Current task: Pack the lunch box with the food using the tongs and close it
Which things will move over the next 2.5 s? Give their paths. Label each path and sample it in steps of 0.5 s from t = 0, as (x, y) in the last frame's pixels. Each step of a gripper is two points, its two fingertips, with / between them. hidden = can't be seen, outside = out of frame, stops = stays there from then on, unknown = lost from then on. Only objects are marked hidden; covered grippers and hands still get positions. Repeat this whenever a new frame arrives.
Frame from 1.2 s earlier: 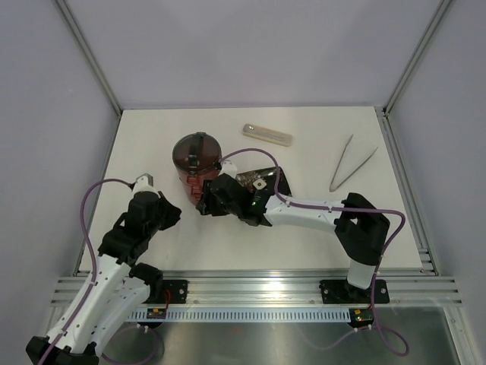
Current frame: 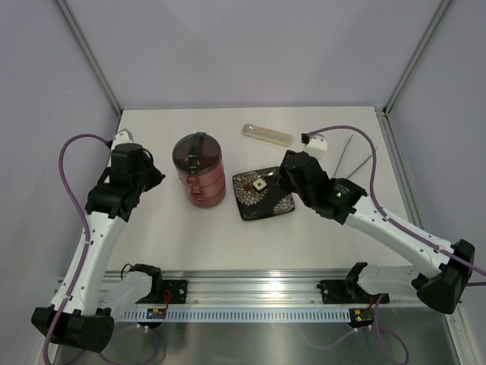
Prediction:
red stacked lunch box with dark lid: (199, 170) (199, 170) (200, 174) (200, 187) (197, 205) (197, 205)
robot's left gripper: (158, 172)/(158, 172) (159, 182)/(159, 182) (180, 191)/(180, 191) (183, 182)/(183, 182) (182, 160)/(182, 160) (147, 146)/(148, 145)
robot's right gripper: (276, 172)/(286, 174) (231, 139)/(240, 140) (210, 163)/(215, 163) (220, 175)/(225, 175) (242, 172)/(255, 173) (276, 154)/(300, 156)

